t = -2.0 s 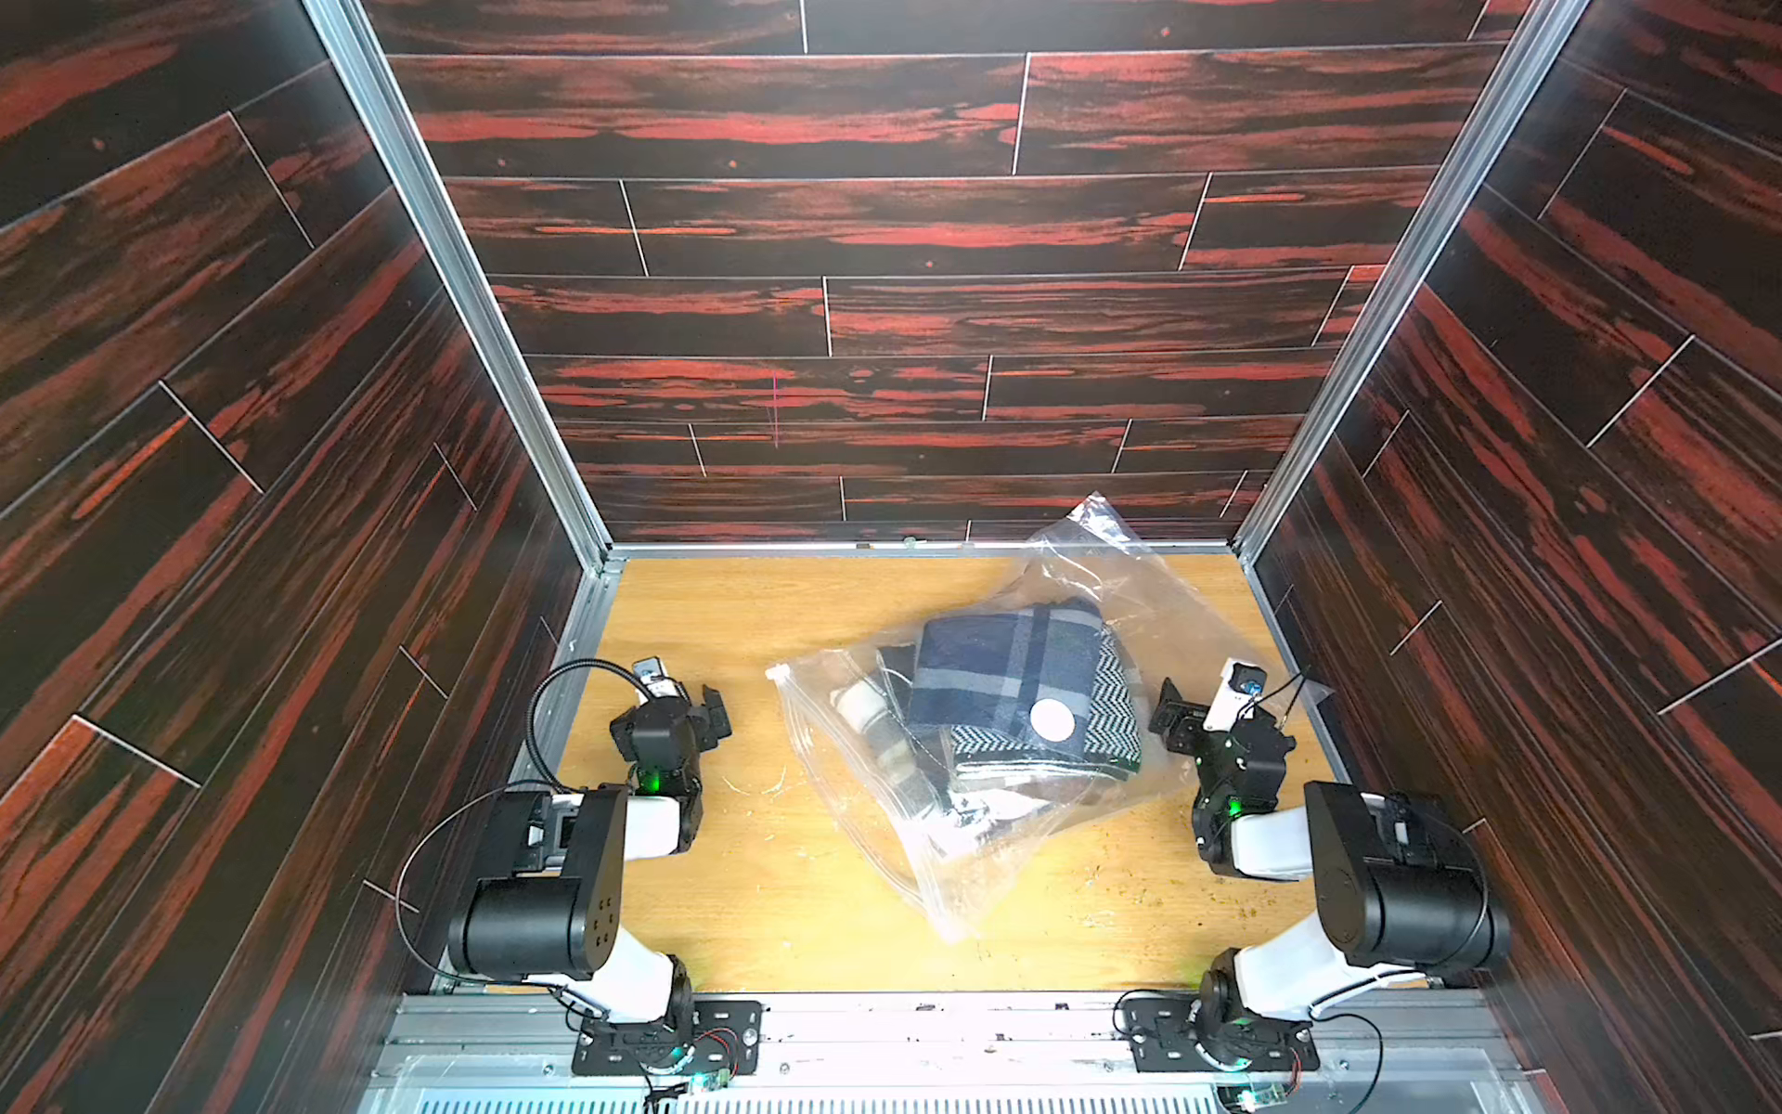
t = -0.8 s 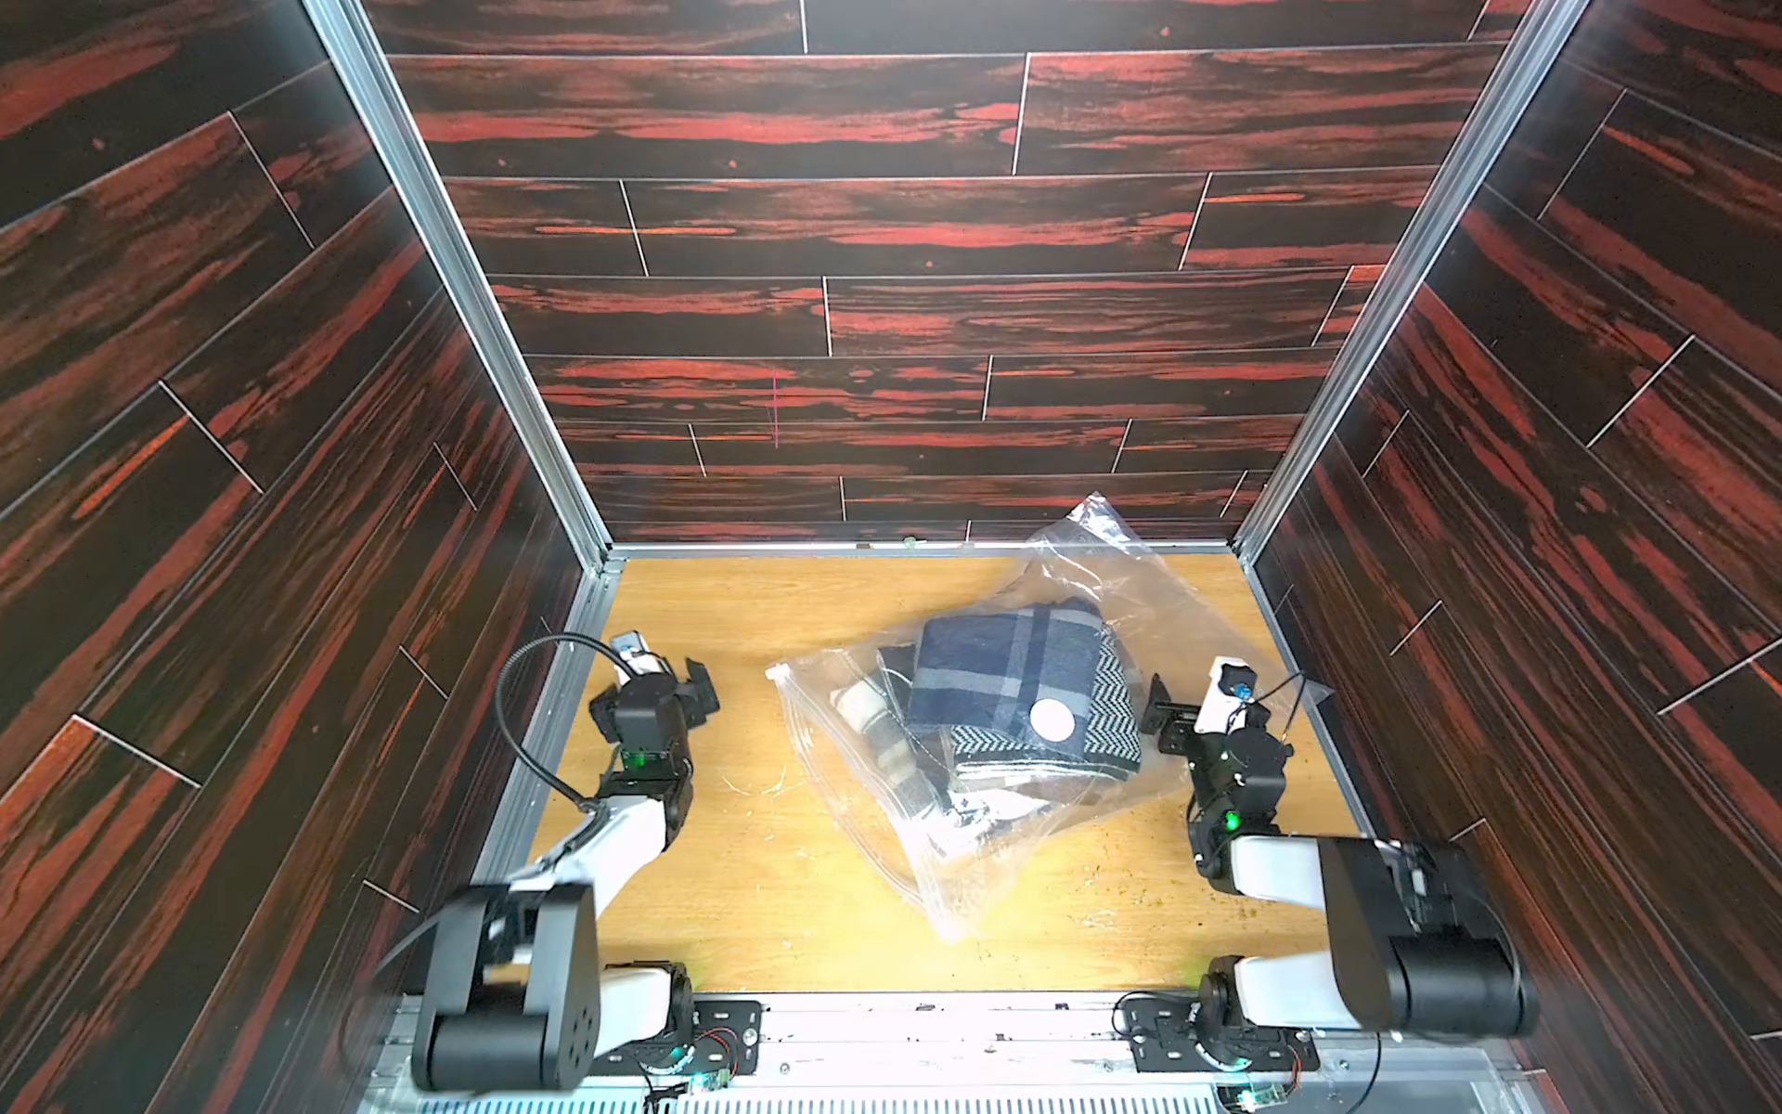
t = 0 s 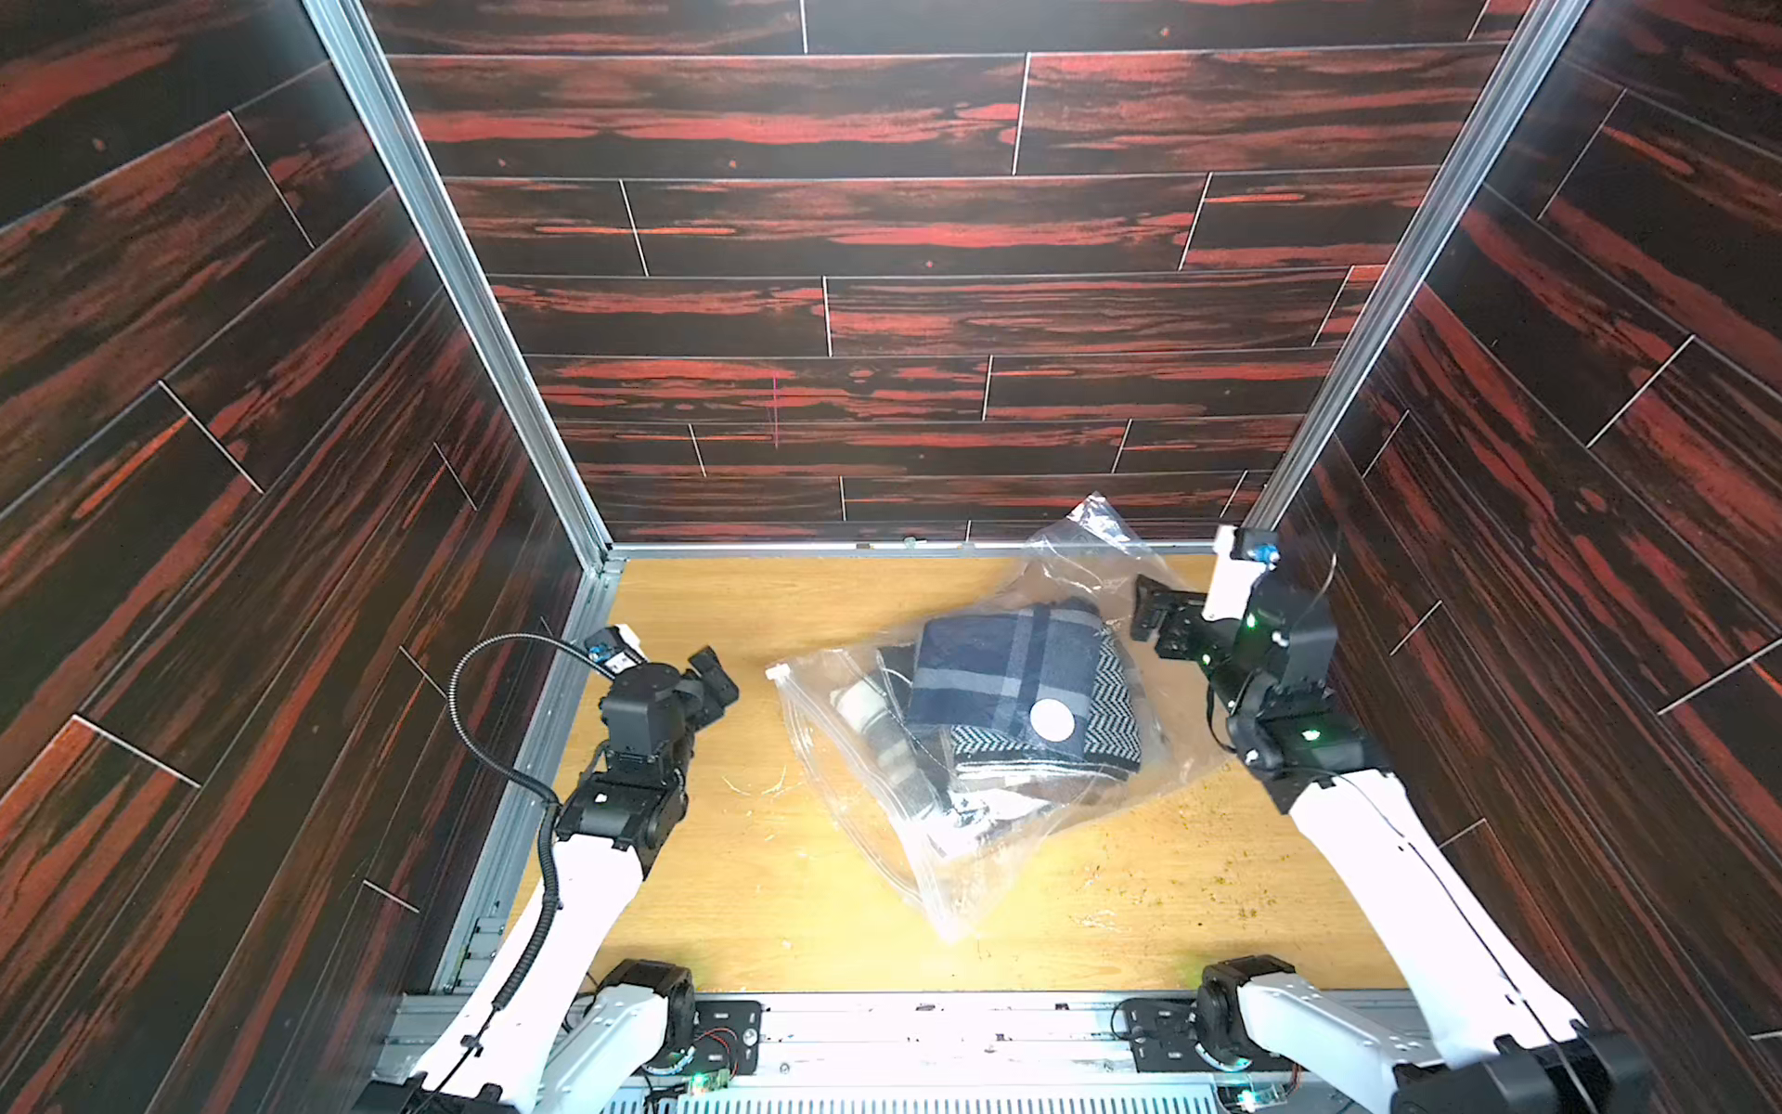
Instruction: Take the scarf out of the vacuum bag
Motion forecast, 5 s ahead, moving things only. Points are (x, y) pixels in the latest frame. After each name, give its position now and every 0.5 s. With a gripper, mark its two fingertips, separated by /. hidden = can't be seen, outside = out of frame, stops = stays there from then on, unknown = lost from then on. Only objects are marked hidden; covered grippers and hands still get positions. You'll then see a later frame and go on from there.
left gripper: (618, 685)/(710, 652) (696, 741)/(757, 716) (743, 788)/(774, 760) (766, 813)/(782, 783) (799, 810)/(788, 769) (822, 797)/(817, 756) (843, 783)/(849, 743) (870, 776)/(882, 738) (918, 798)/(920, 766) (960, 828)/(957, 793) (975, 820)/(970, 786)
right gripper: (1139, 579)/(1203, 610) (966, 713)/(1013, 741) (846, 805)/(888, 861) (777, 833)/(810, 866) (799, 788)/(813, 799) (829, 762)/(840, 771) (859, 739)/(868, 746) (890, 726)/(898, 731) (926, 750)/(934, 753) (966, 774)/(975, 776) (986, 790)/(994, 790)

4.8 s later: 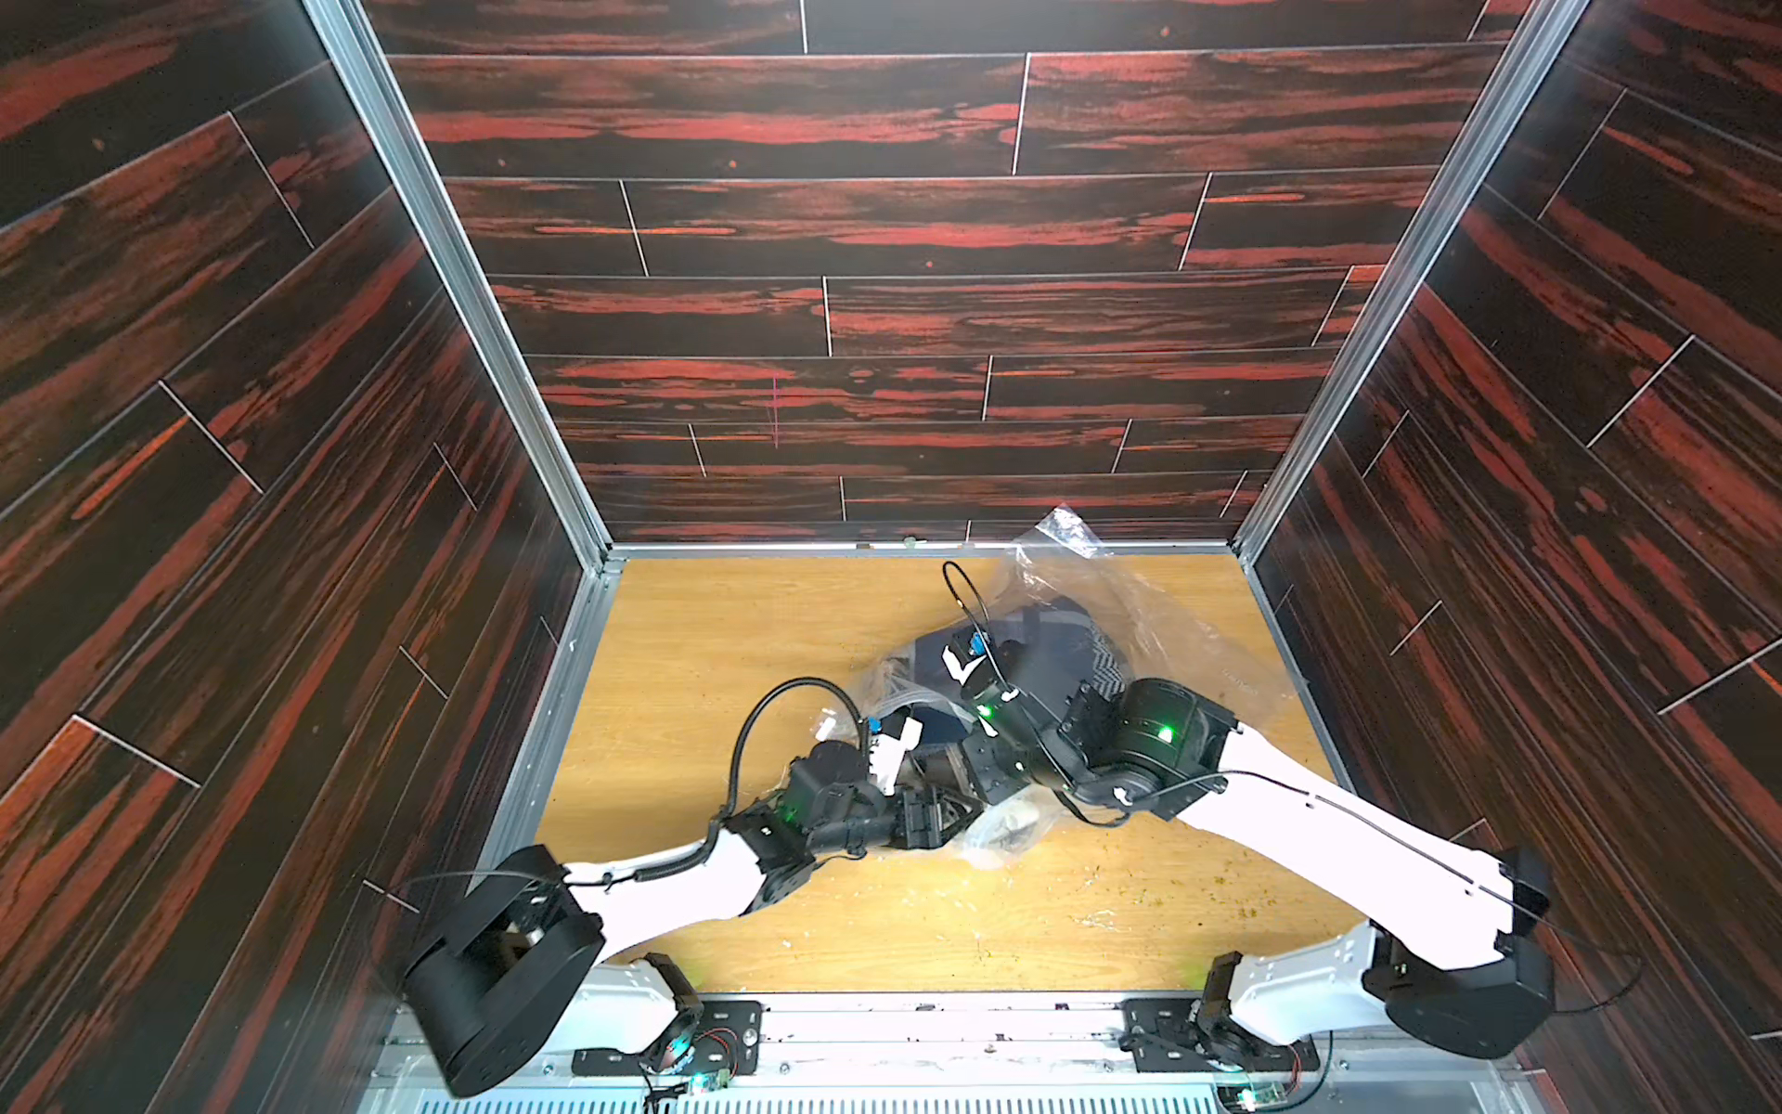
left gripper: (975, 824)/(969, 791) (975, 813)/(972, 780) (955, 746)/(947, 713) (951, 742)/(945, 709) (941, 738)/(936, 705) (937, 734)/(931, 698) (941, 727)/(936, 691) (948, 719)/(942, 686) (946, 710)/(944, 690) (935, 703)/(935, 692) (918, 705)/(918, 694)
right gripper: (991, 791)/(1000, 791) (977, 788)/(986, 788) (972, 788)/(980, 788) (968, 790)/(976, 790) (963, 791)/(972, 791) (957, 787)/(965, 787) (955, 784)/(963, 784) (955, 777)/(963, 777) (955, 773)/(963, 773) (951, 763)/(960, 763) (940, 743)/(948, 743)

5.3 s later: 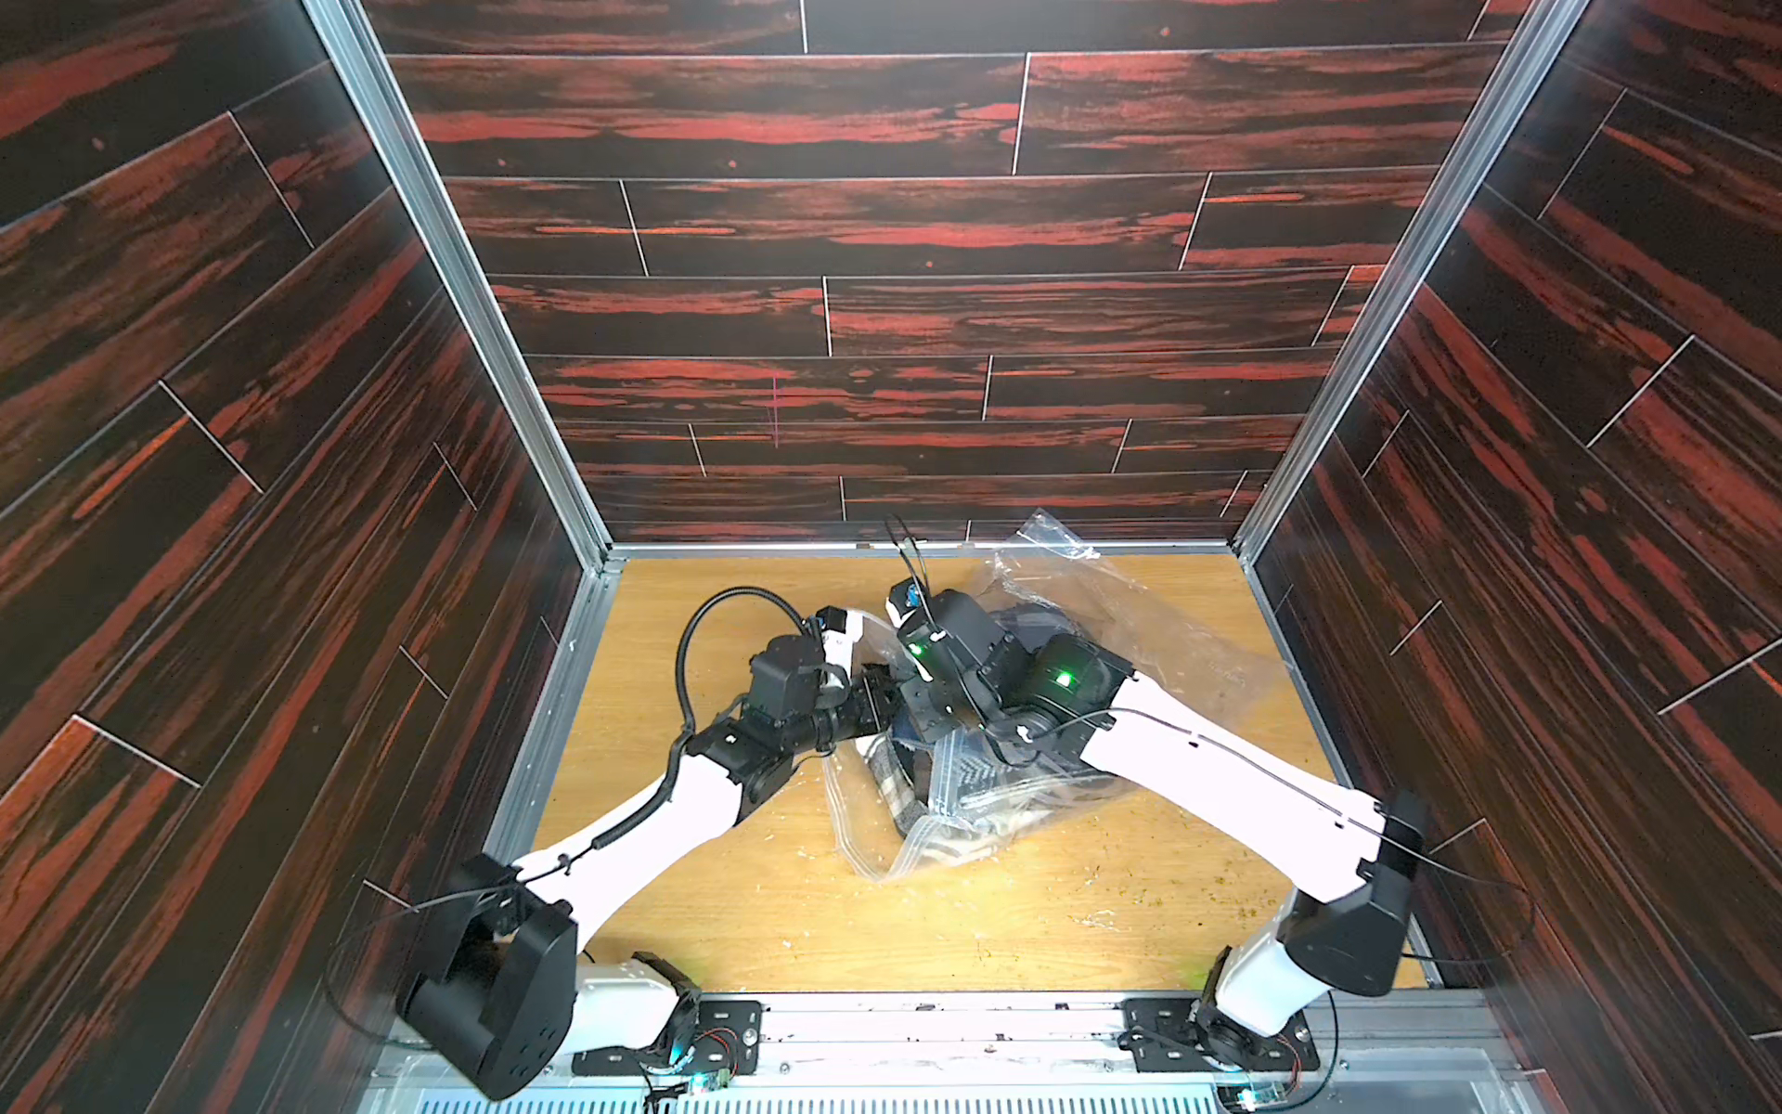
clear plastic vacuum bag: (1036, 693) (1032, 693) (1030, 693) (1032, 693) (1037, 691) (1058, 688) stops
navy plaid scarf: (975, 682) (942, 709) (906, 731) (872, 744) (846, 751) (846, 710) (817, 714) (749, 758) (715, 736) (695, 701) (699, 662)
beige and brown plaid scarf: (980, 752) (976, 752) (975, 752) (973, 750) (970, 745) (966, 721) (966, 707) stops
left gripper: (908, 710)/(908, 699) (879, 752)/(879, 741) (843, 788)/(843, 777) (802, 797)/(803, 785) (767, 776)/(772, 764) (757, 707)/(766, 699) (717, 707)/(725, 702) (657, 721)/(665, 716) (644, 678)/(653, 672) (646, 644)/(654, 639) (647, 625)/(655, 619)
right gripper: (930, 730)/(938, 730) (923, 714)/(932, 714) (922, 709)/(930, 709) (934, 705)/(943, 705) (965, 691)/(974, 691) (997, 674)/(1005, 674) (1018, 650)/(1026, 650) (1022, 646)/(1030, 646) (1033, 647)/(1041, 647) stops

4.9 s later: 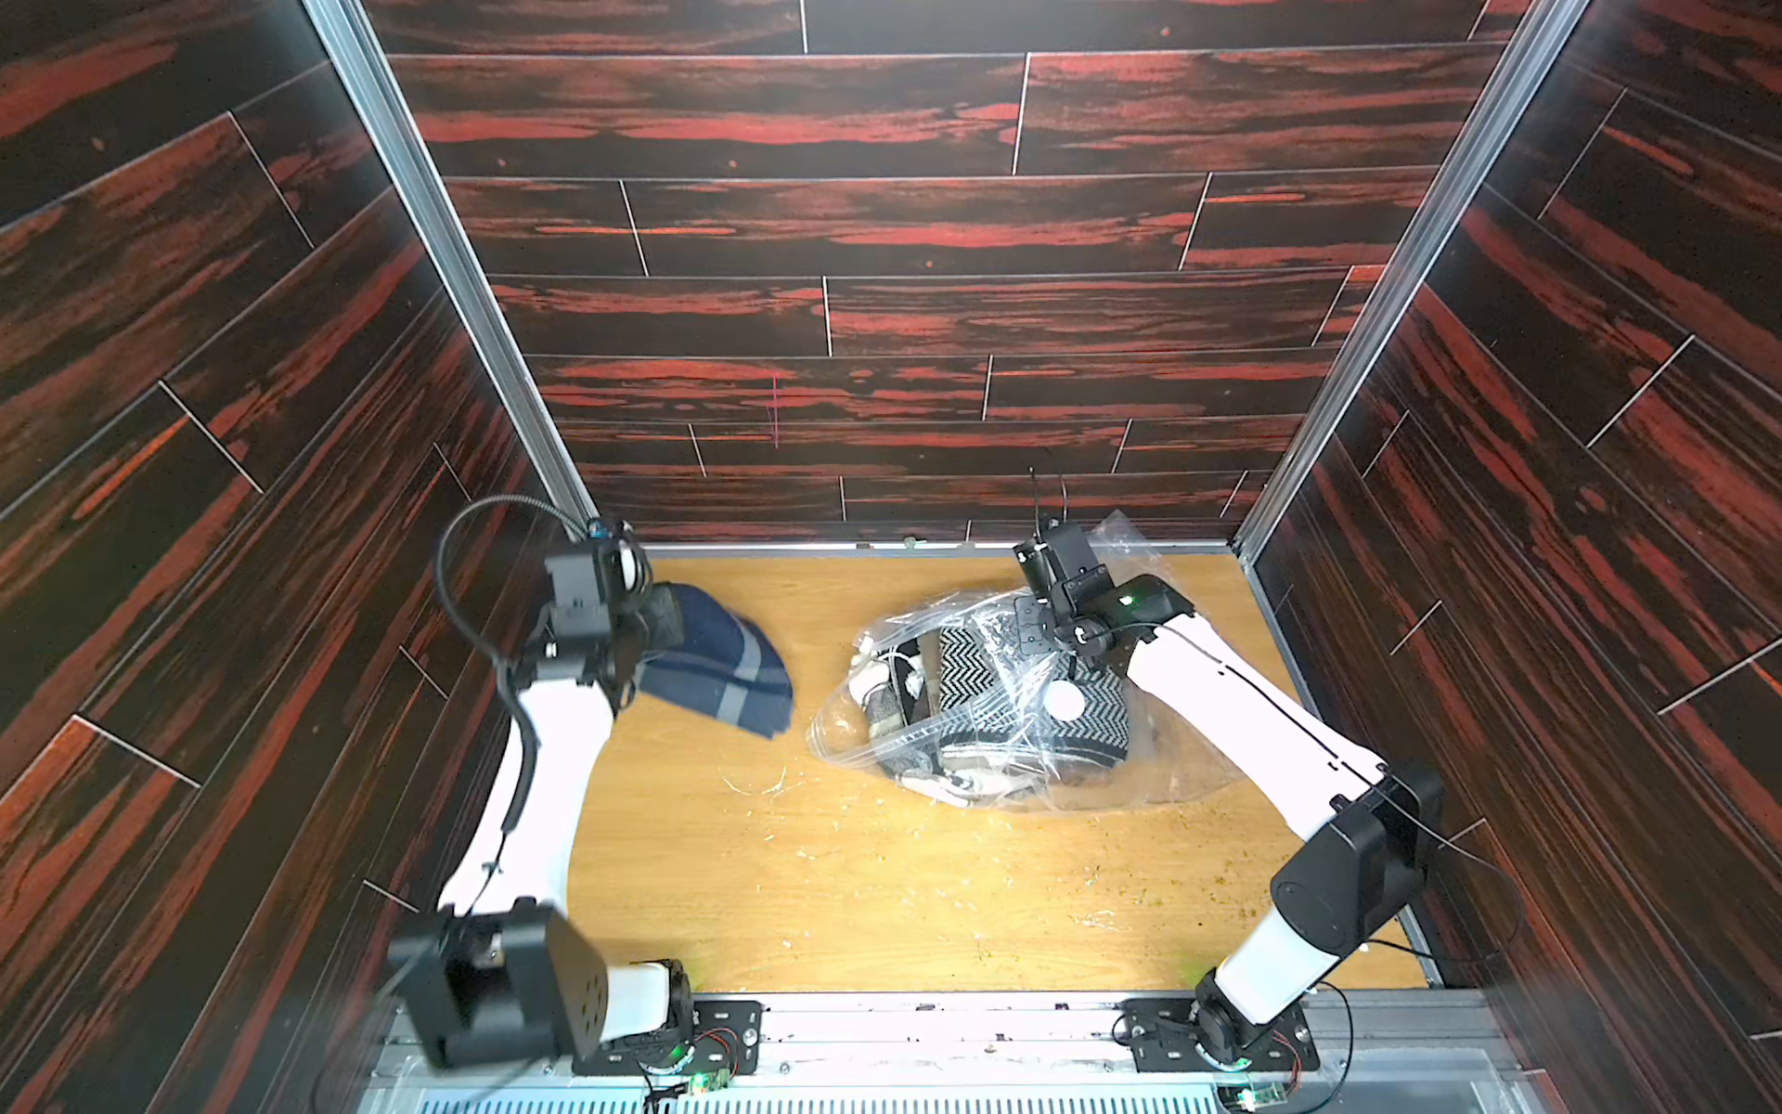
left gripper: (646, 624)/(654, 618) (651, 629)/(660, 624) (646, 596)/(657, 590) (642, 616)/(683, 594) (697, 664)/(735, 629) (792, 722)/(813, 683) (853, 763)/(868, 725) (892, 796)/(903, 759) (929, 797)/(929, 760) (949, 799)/(943, 766) (957, 786)/(951, 754)
right gripper: (1039, 649)/(1047, 649) (1039, 649)/(1047, 649) (1039, 649)/(1047, 649) (1013, 655)/(1021, 657) (992, 669)/(1001, 672) (977, 698)/(986, 701) (976, 719)/(985, 723) (984, 730)/(992, 736) (997, 745)/(1005, 751) (992, 735)/(1001, 741) (984, 726)/(992, 731)

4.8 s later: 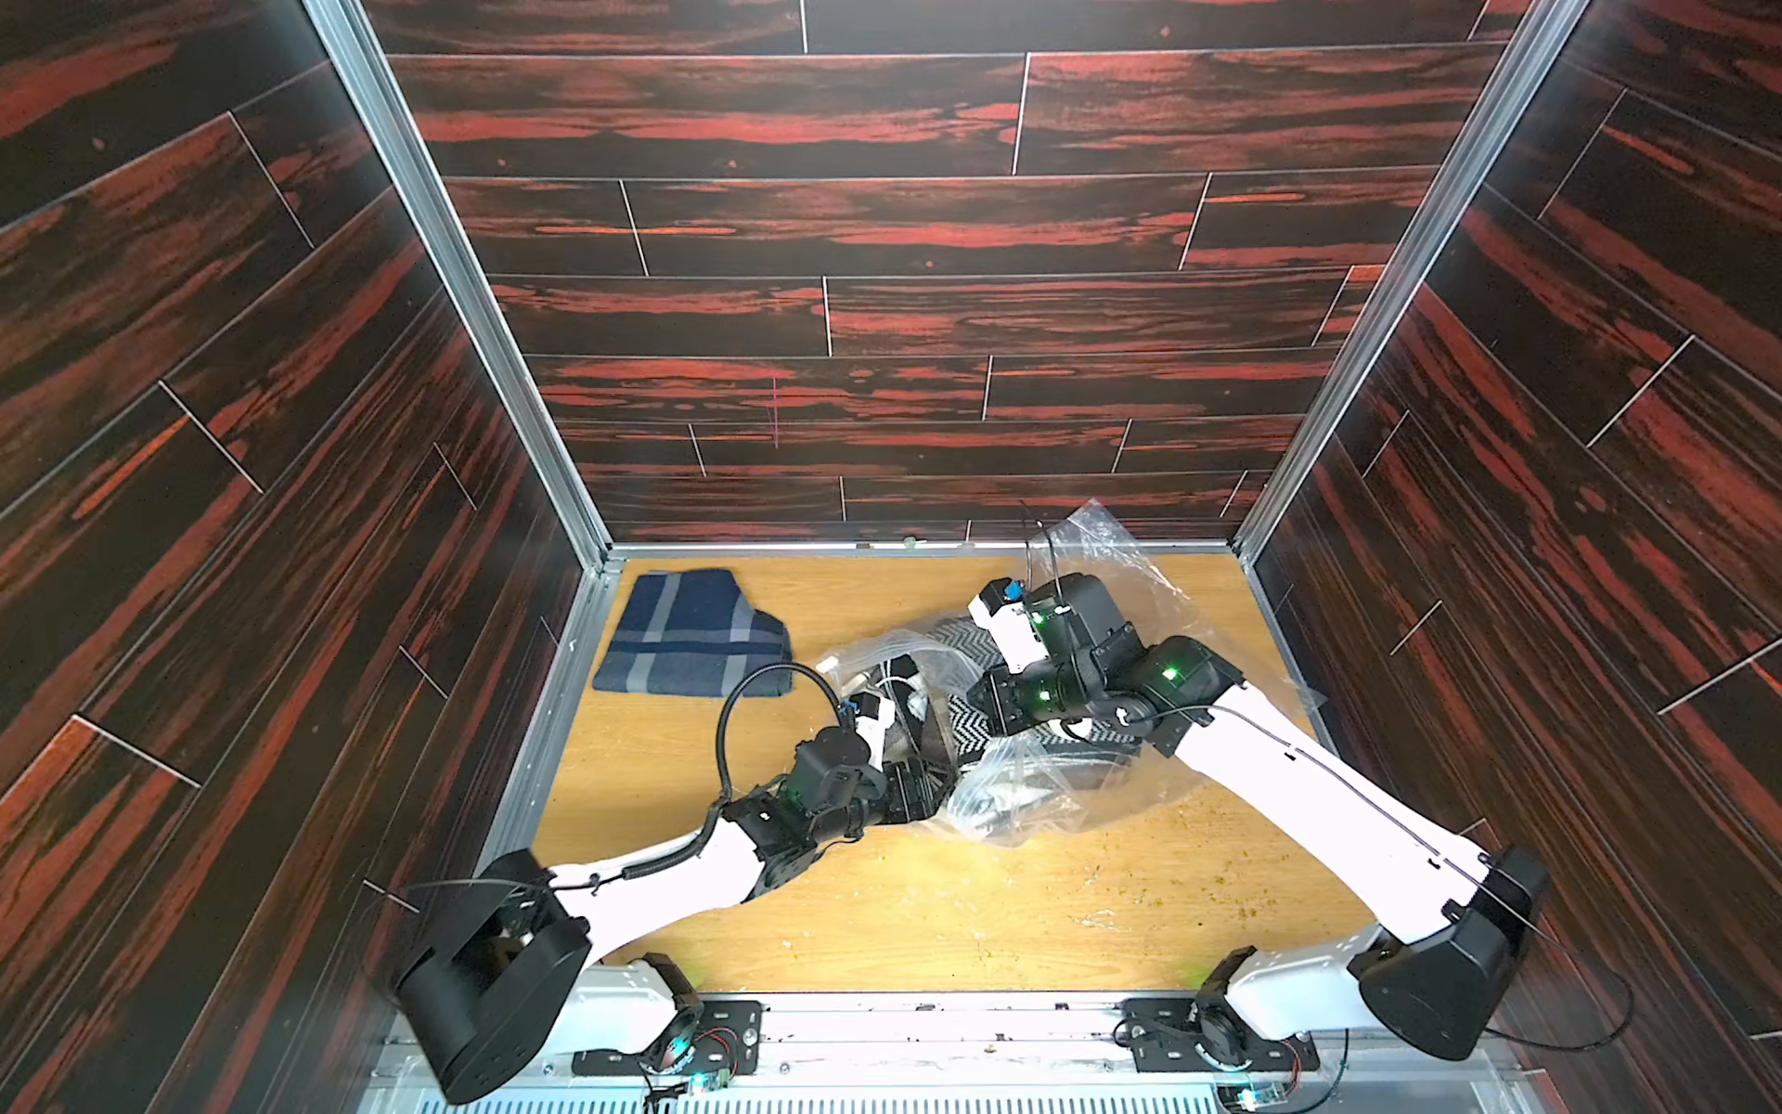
left gripper: (952, 802)/(947, 771) (964, 762)/(959, 728) (972, 740)/(967, 703) (981, 729)/(974, 692) (982, 722)/(974, 686) (976, 718)/(967, 684) (974, 716)/(965, 682) (981, 711)/(973, 684) (986, 705)/(980, 688) (981, 698)/(978, 687) (964, 701)/(963, 690)
right gripper: (983, 724)/(991, 730) (985, 728)/(993, 734) (989, 726)/(997, 732) (995, 721)/(1003, 726) (1001, 712)/(1008, 718) (1007, 701)/(1013, 708) (1011, 693)/(1016, 702) (1012, 695)/(1018, 703) (1013, 696)/(1019, 705) (1017, 690)/(1022, 698) (1019, 680)/(1025, 688)

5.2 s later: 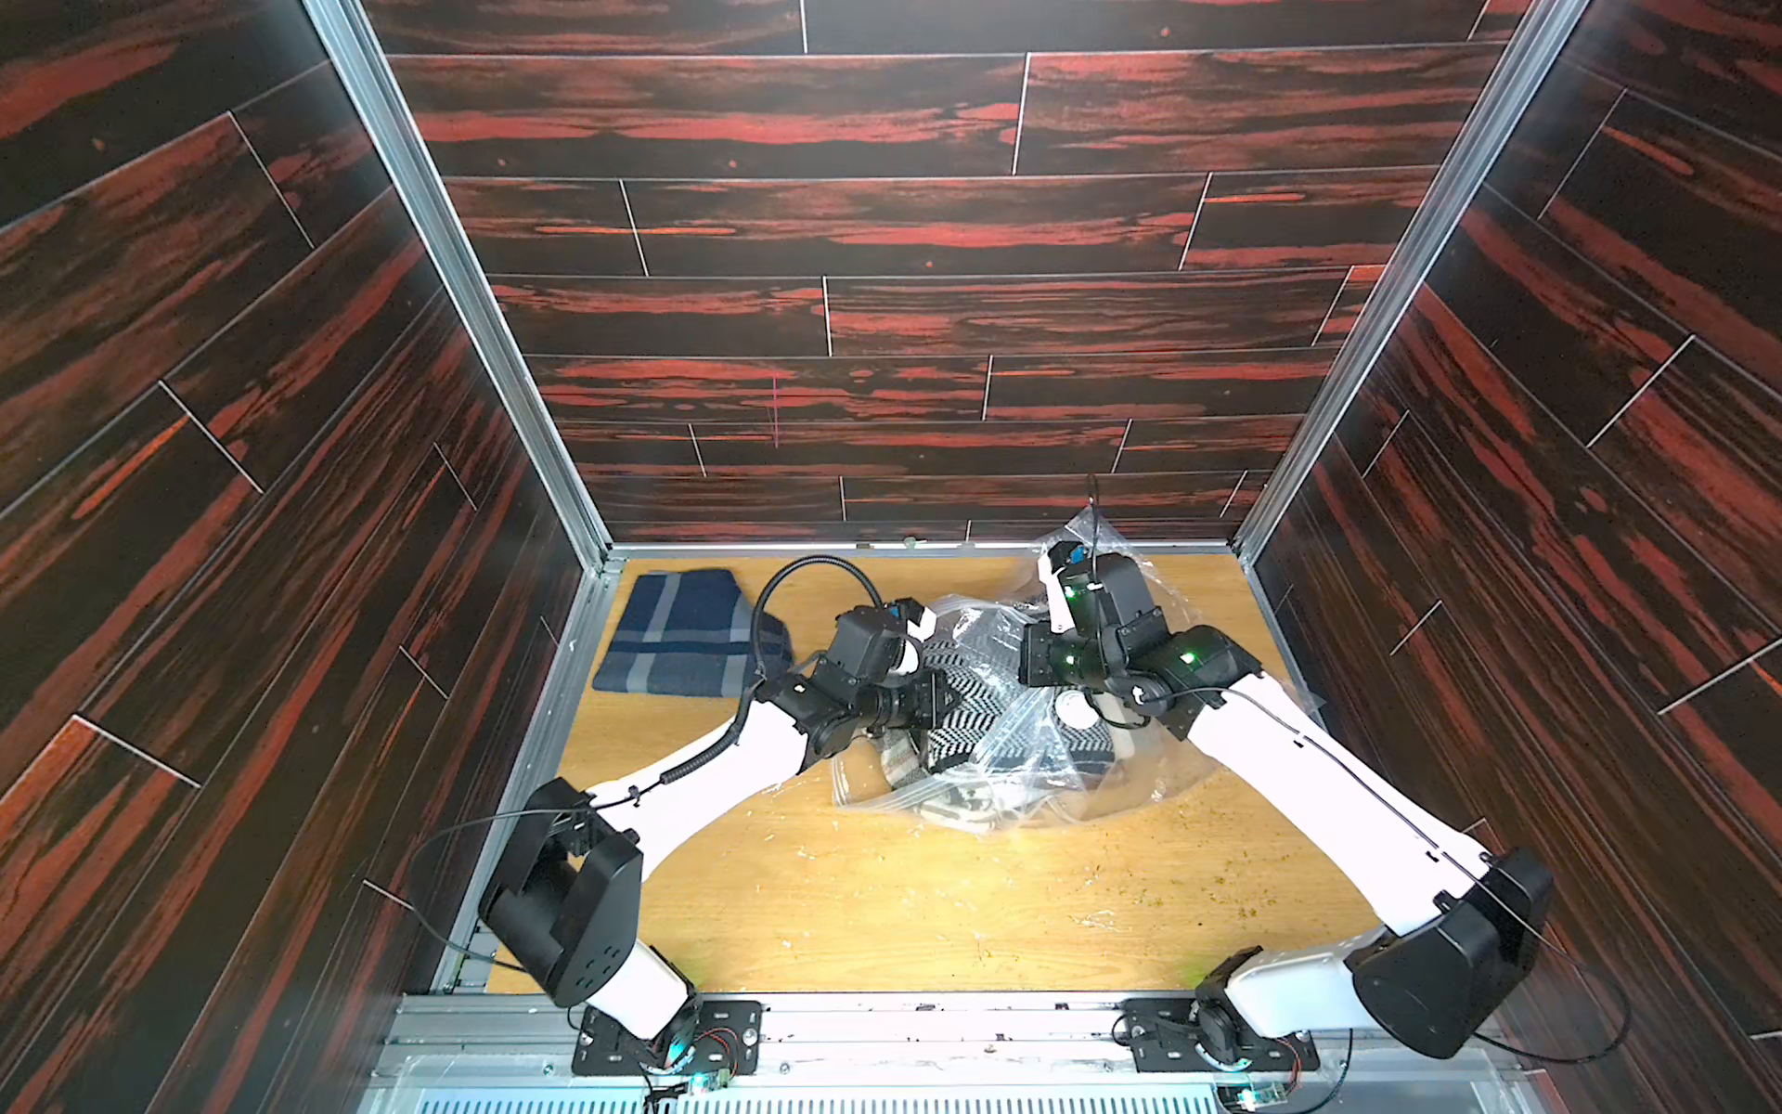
black and white chevron scarf: (1016, 702) (975, 721) (922, 738) (851, 738) (782, 751) (740, 764) (718, 738) (699, 703) (685, 665) (682, 648) (684, 639)
left gripper: (955, 705)/(955, 693) (908, 741)/(910, 730) (860, 755)/(863, 744) (810, 732)/(817, 722) (755, 732)/(763, 724) (691, 751)/(699, 742) (653, 726)/(662, 718) (633, 690)/(641, 682) (621, 658)/(629, 650) (620, 641)/(629, 632) (628, 629)/(636, 620)
right gripper: (1019, 677)/(1025, 685) (1011, 677)/(1016, 685) (980, 691)/(986, 699) (983, 692)/(989, 700) (992, 697)/(997, 705) (998, 703)/(1004, 711) stops

